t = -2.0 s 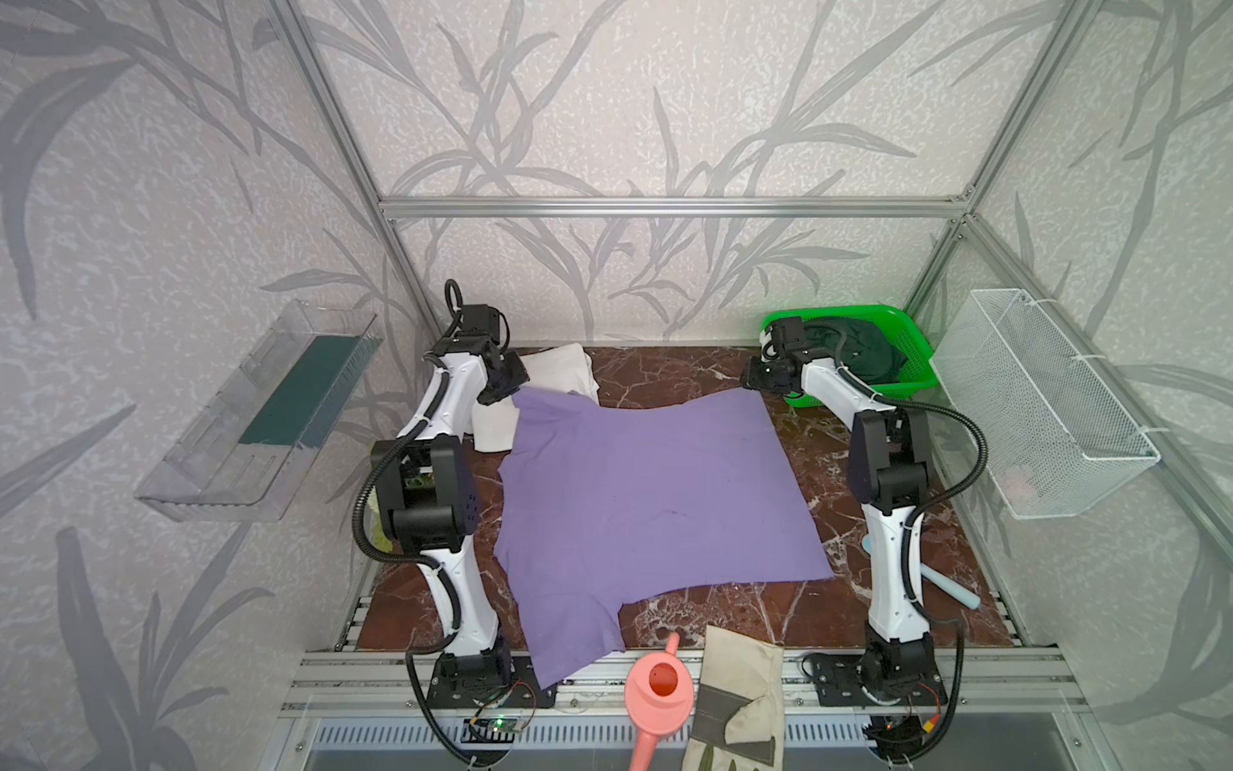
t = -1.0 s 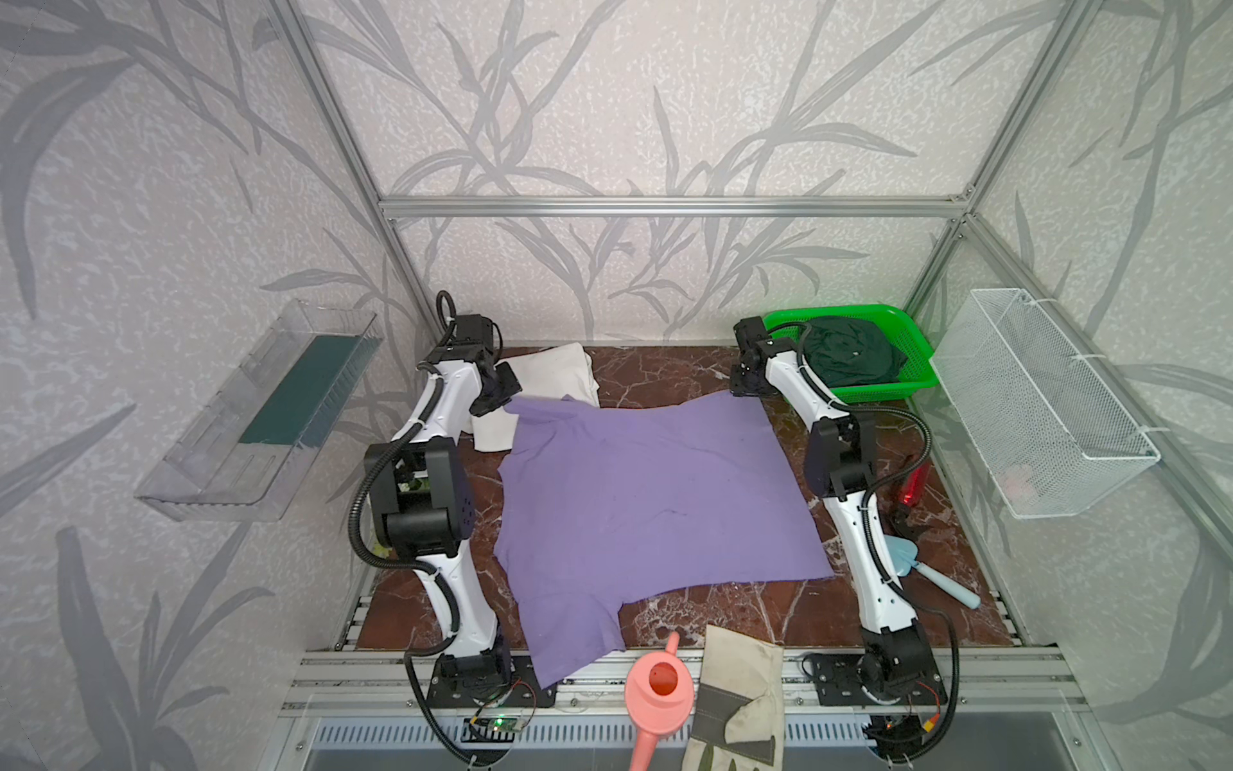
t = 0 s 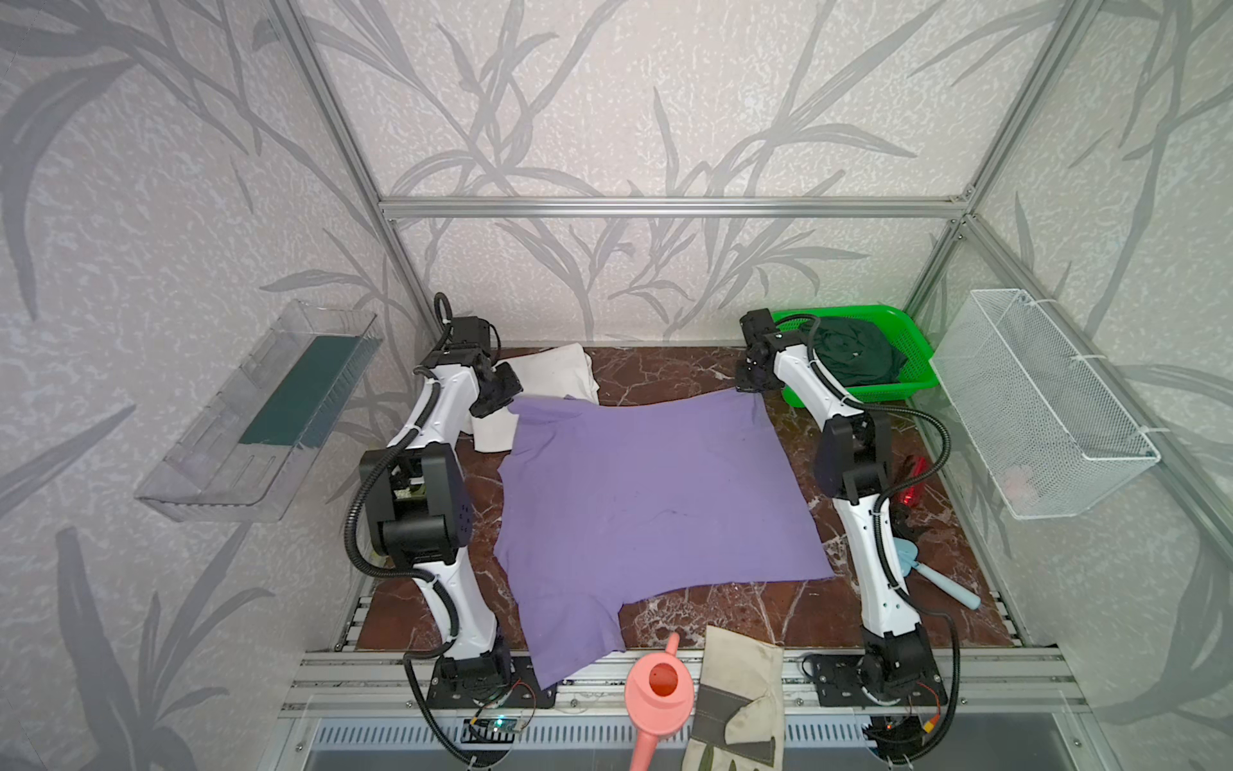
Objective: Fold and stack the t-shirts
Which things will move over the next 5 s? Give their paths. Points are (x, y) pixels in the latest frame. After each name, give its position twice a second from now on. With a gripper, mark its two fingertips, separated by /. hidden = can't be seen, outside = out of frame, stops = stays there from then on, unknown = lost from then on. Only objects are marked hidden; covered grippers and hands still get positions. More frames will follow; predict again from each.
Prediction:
purple t-shirt: (644, 511) (644, 515) (644, 524) (644, 532) stops
robot's left gripper: (507, 393)/(507, 393) (498, 402)/(498, 402) (494, 441)/(494, 441) (496, 484)/(496, 484) (502, 533)/(510, 523) (550, 475)/(564, 466) (577, 479)/(593, 473) (596, 508)/(610, 504) (561, 492)/(574, 484) (503, 484)/(518, 473) (509, 469)/(514, 466)
robot's right gripper: (753, 385)/(754, 385) (766, 398)/(767, 398) (773, 416)/(775, 416) (779, 435)/(780, 435) (781, 455)/(798, 457) (764, 437)/(785, 439) (749, 457)/(769, 459) stops

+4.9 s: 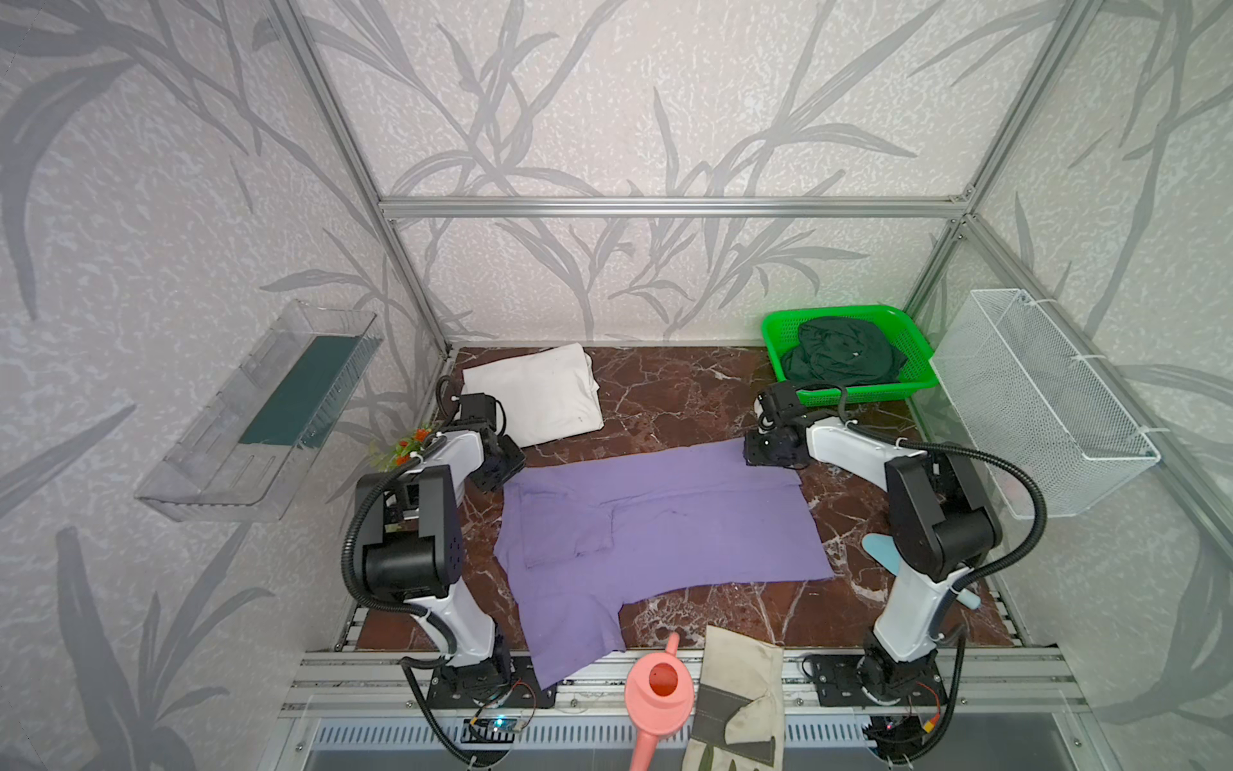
purple t-shirt: (645, 538) (638, 538) (628, 505) (628, 491) stops
robot's left gripper: (506, 472)/(518, 461) (501, 466)/(501, 466) (496, 427)/(496, 427) (496, 405)/(505, 399) (501, 494)/(518, 482) (518, 582)/(535, 568) (515, 608)/(532, 593) (521, 603)/(537, 588) (534, 593)/(537, 590) stops
robot's right gripper: (745, 454)/(764, 455) (736, 442)/(754, 444) (732, 423)/(749, 426) (737, 414)/(755, 416) (757, 446)/(779, 449) (766, 506)/(789, 510) (769, 510)/(792, 515) (769, 507)/(792, 512) (771, 508)/(793, 513) (772, 514)/(795, 520) (781, 520)/(799, 527)

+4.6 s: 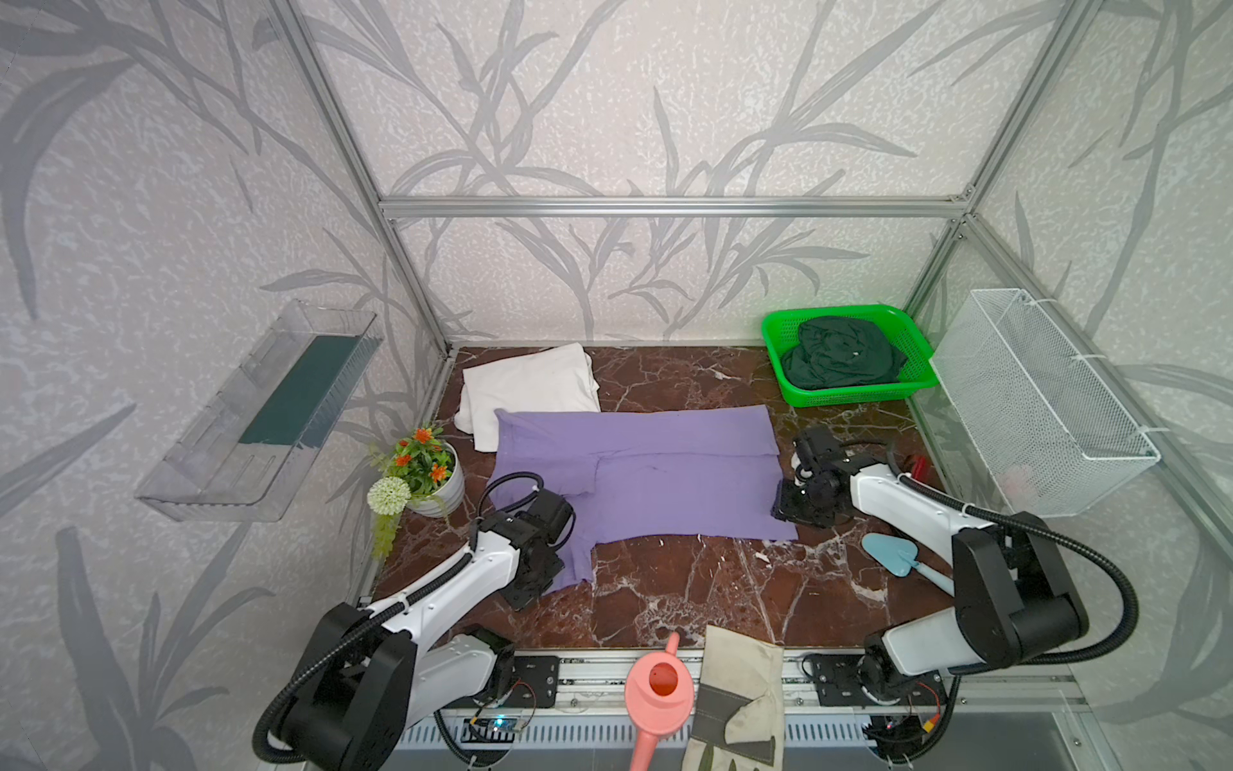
purple t-shirt: (628, 484) (628, 484) (628, 484) (631, 486) (637, 490) (641, 487) (645, 476) (649, 466) stops
robot's left gripper: (538, 588)/(538, 588) (530, 580)/(530, 580) (526, 581)/(526, 581) (526, 575)/(526, 575) (522, 568)/(522, 568) (520, 543)/(520, 543) (509, 485)/(509, 485) (519, 438)/(519, 438) (523, 430)/(539, 418) (566, 476)/(584, 466) (572, 480)/(584, 473)
robot's right gripper: (772, 514)/(794, 520) (785, 521)/(799, 526) (791, 535)/(803, 540) (799, 534)/(800, 535) (812, 531)/(813, 531) (817, 525)/(818, 526) (803, 480)/(804, 481) (794, 458)/(796, 458) (784, 450)/(799, 454) (761, 473)/(776, 476) (776, 460)/(793, 462)

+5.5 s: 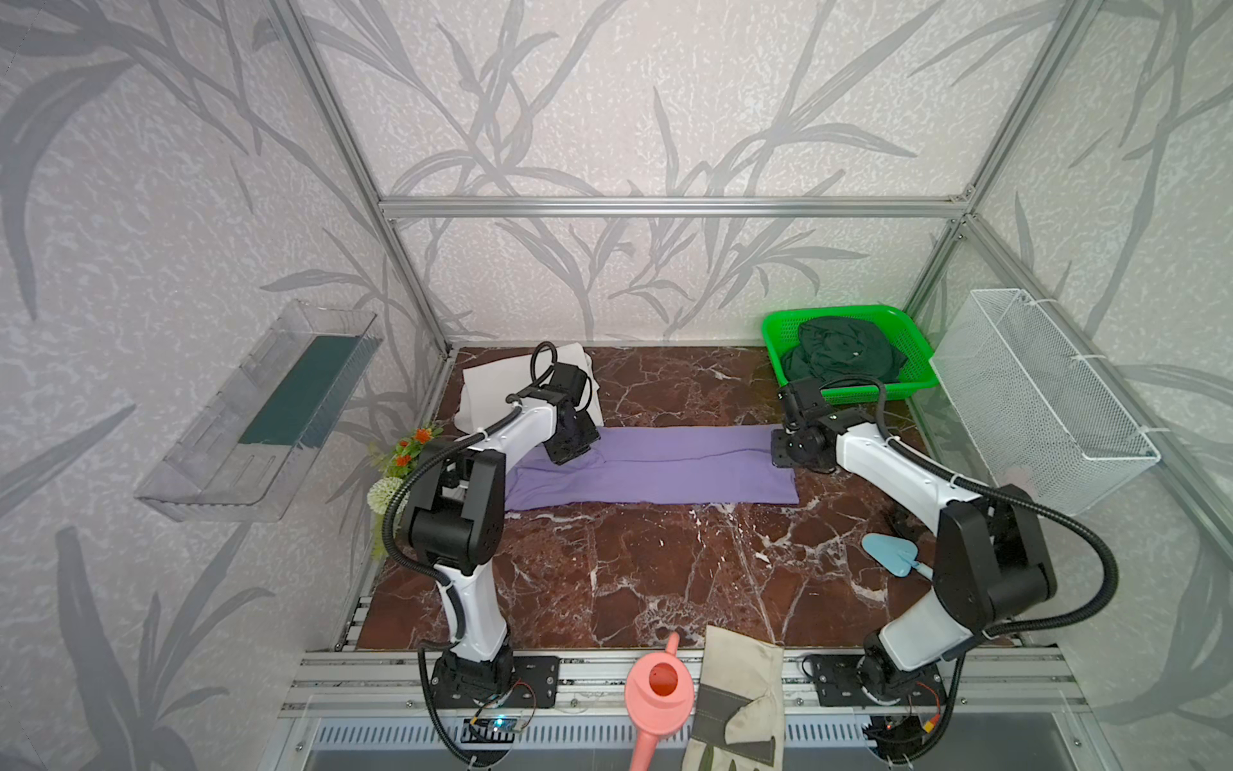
purple t-shirt: (649, 466) (649, 466) (649, 466) (649, 466) (649, 466) (649, 466) (662, 466) (693, 464) (724, 463) (680, 453) (661, 465)
robot's left gripper: (586, 446)/(586, 446) (585, 424)/(595, 420) (563, 419)/(575, 416) (547, 449)/(559, 445) (529, 426)/(540, 420) (546, 460)/(558, 455) (560, 479)/(571, 475) (625, 490)/(637, 488) (672, 432)/(683, 430) (648, 387)/(659, 383) (631, 362)/(650, 356)
robot's right gripper: (781, 454)/(799, 454) (790, 459)/(808, 461) (782, 455)/(804, 458) (751, 473)/(772, 476) (752, 475)/(773, 478) (744, 451)/(765, 454) (755, 469)/(775, 475) (781, 493)/(801, 501) (758, 513)/(779, 518) (664, 528)/(682, 529) (646, 551)/(663, 551)

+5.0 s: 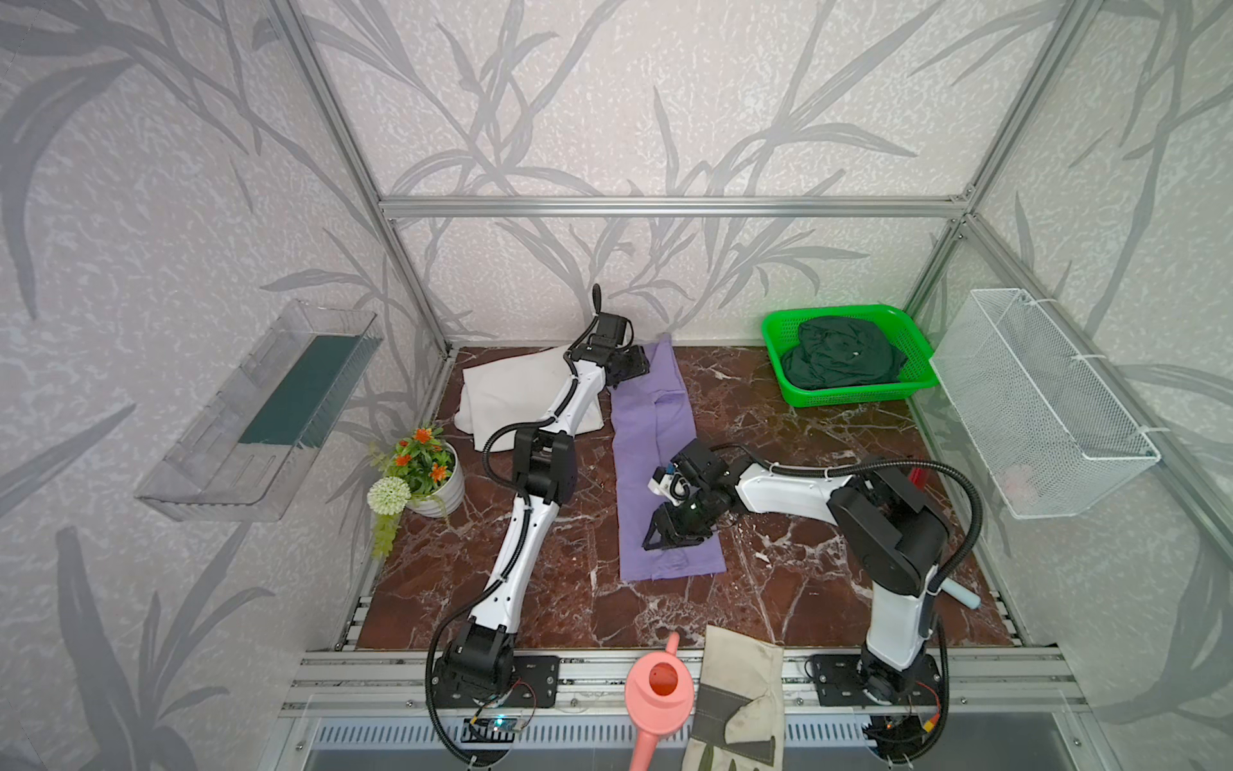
purple t-shirt: (661, 465) (660, 465) (659, 465) (659, 465) (657, 465) (661, 476) (659, 465) (657, 451) (654, 436) stops
robot's left gripper: (631, 362)/(650, 356) (622, 344)/(642, 339) (609, 497)/(634, 492) (613, 567)/(635, 560) (626, 576)/(638, 573) (626, 587)/(626, 587) (621, 567)/(621, 567) (618, 518)/(618, 518) (616, 465)/(616, 465) (617, 447)/(617, 447) (617, 445)/(617, 445)
robot's right gripper: (646, 551)/(663, 551) (664, 535)/(685, 532) (716, 564)/(739, 563) (713, 565)/(727, 565) (710, 569)/(718, 569) (720, 578)/(723, 578) (720, 554)/(722, 554) (718, 507)/(720, 507) (707, 464)/(709, 464) (698, 448)/(699, 448) (695, 441)/(697, 441)

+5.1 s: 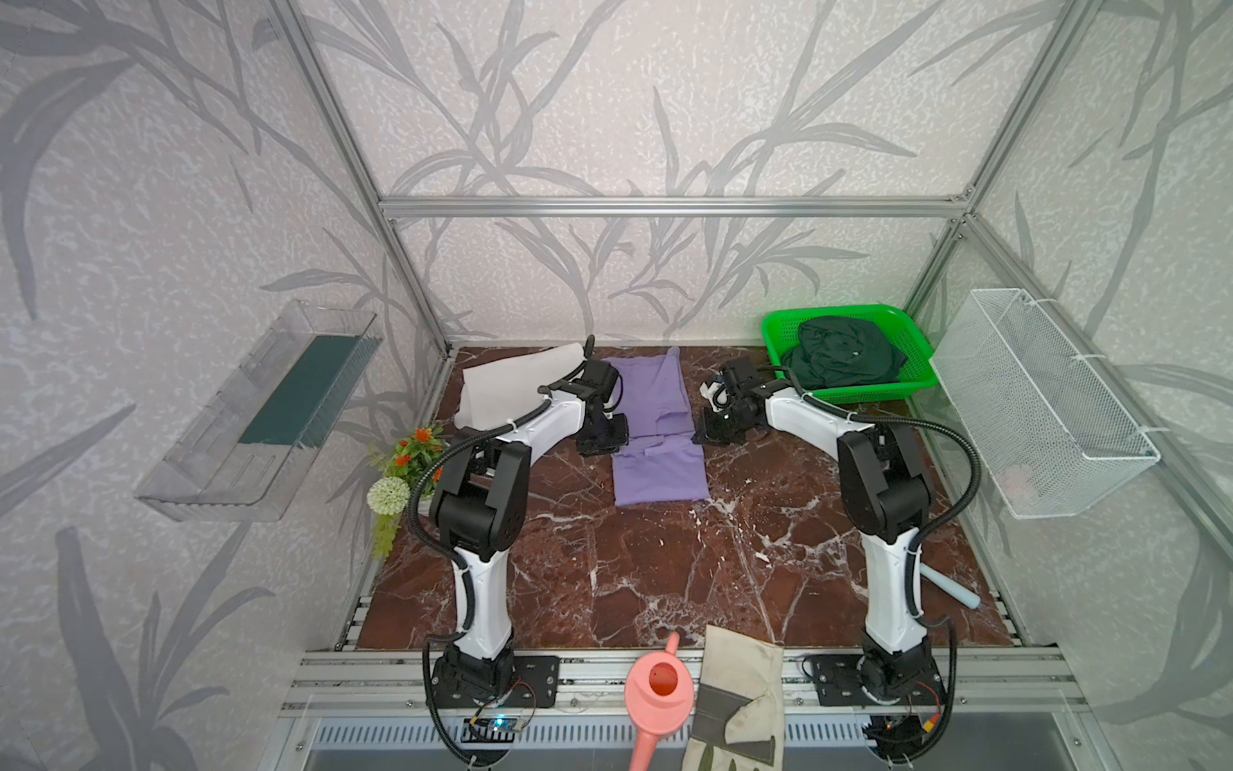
robot's left gripper: (617, 445)/(617, 445) (616, 443)/(616, 443) (616, 431)/(616, 431) (615, 424)/(615, 423) (605, 412)/(617, 409) (652, 445)/(663, 444) (651, 426)/(663, 425) (630, 391)/(642, 390) (616, 411)/(627, 409) (605, 429)/(616, 426) (621, 481)/(631, 479)
robot's right gripper: (695, 440)/(696, 441) (700, 437)/(701, 438) (699, 424)/(700, 424) (691, 425)/(692, 425) (691, 412)/(706, 415) (681, 463)/(685, 463) (683, 477)/(686, 477) (685, 479)/(687, 479) (680, 456)/(683, 456) (693, 480)/(697, 481) (697, 479)/(707, 480)

